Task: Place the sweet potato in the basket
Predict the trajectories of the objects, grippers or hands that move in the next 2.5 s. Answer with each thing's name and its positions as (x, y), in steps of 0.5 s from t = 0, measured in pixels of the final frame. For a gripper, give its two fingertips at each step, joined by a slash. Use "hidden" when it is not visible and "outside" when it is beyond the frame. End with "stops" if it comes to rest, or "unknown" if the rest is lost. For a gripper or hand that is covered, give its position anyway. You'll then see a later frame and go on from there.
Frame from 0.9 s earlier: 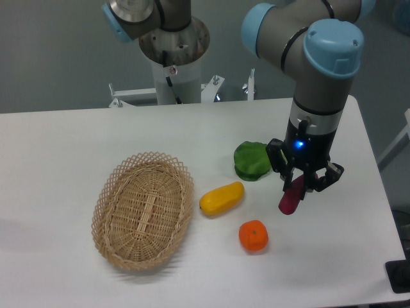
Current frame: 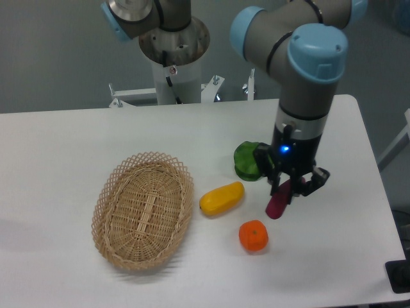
purple sweet potato: (280, 198) (233, 199) (187, 199) (151, 200) (152, 204) (154, 208)
black robot gripper: (274, 193)/(290, 201) (227, 193)/(241, 200) (181, 194)/(192, 199) (145, 194)/(155, 200) (142, 197)/(159, 207) (138, 200)/(162, 214)

